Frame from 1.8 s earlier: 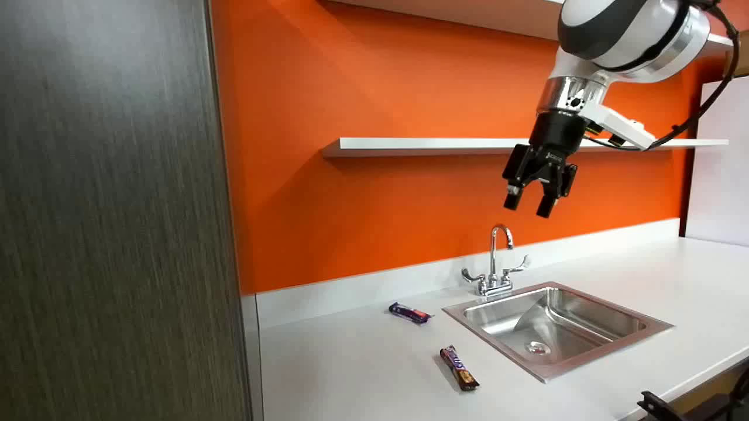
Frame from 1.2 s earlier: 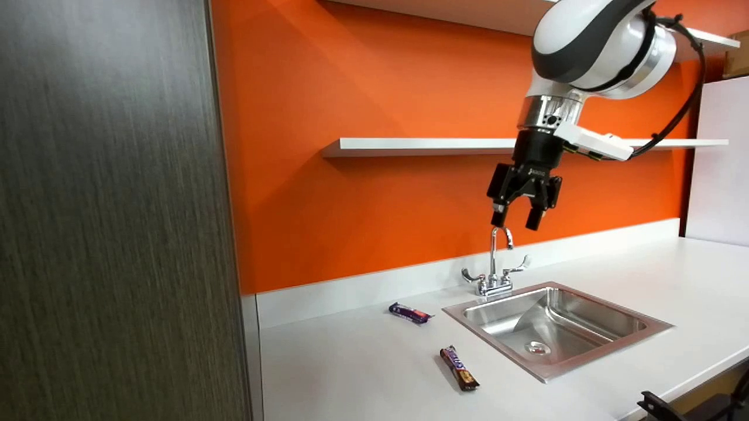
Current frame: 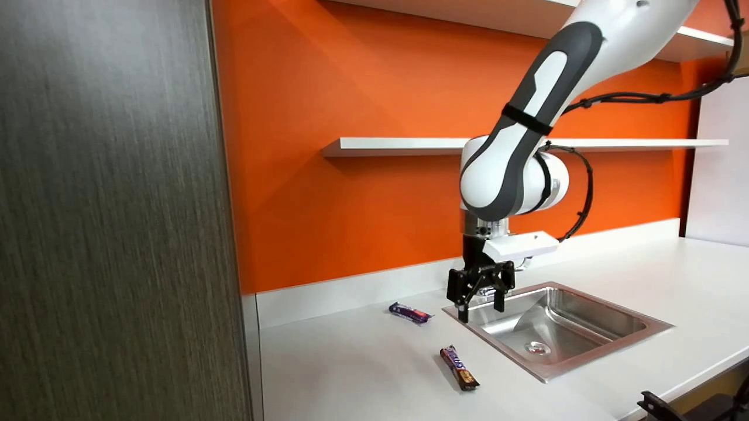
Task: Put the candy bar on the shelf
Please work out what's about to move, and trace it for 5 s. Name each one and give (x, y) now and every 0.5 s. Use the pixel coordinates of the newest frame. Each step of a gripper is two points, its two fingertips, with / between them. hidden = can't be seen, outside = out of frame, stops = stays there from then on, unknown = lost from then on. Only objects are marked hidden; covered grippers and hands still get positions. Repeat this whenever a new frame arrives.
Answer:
brown Snickers candy bar: (459, 368) (459, 368) (459, 368) (459, 368) (459, 368) (459, 368) (459, 368) (462, 368) (460, 365) (470, 351) (481, 324)
gripper: (496, 310)/(465, 321) (487, 329)/(455, 340) (479, 344)/(445, 353) (473, 354)/(438, 362) (472, 358)/(436, 365) (475, 360)/(438, 366) (476, 361)/(440, 367) (465, 369)/(450, 372) (458, 366)/(452, 367) (464, 352)/(458, 353) (481, 328)/(475, 329)

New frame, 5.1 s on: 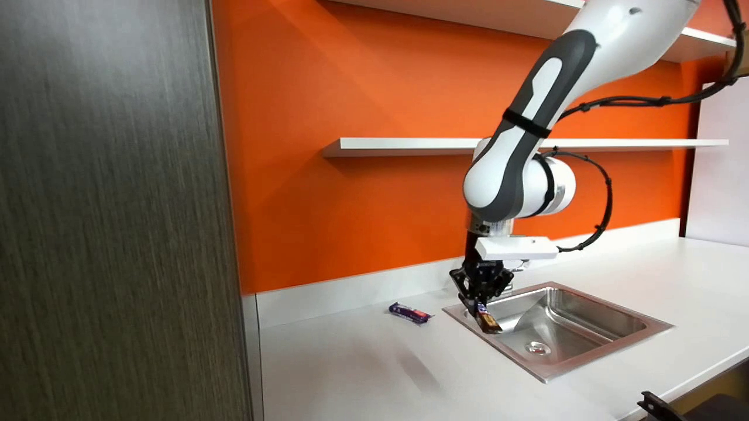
brown Snickers candy bar: (483, 315) (472, 238) (455, 164) (434, 125) (417, 119) (408, 126) (402, 133) stops
gripper: (479, 314)/(473, 315) (466, 238)/(461, 238) (451, 155)/(446, 155) (429, 117)/(424, 116) (410, 118)/(405, 117) (404, 125)/(399, 125) (402, 128)/(394, 128) (410, 126)/(387, 127) (427, 120)/(400, 120) (458, 127)/(428, 127) (482, 171)/(452, 171)

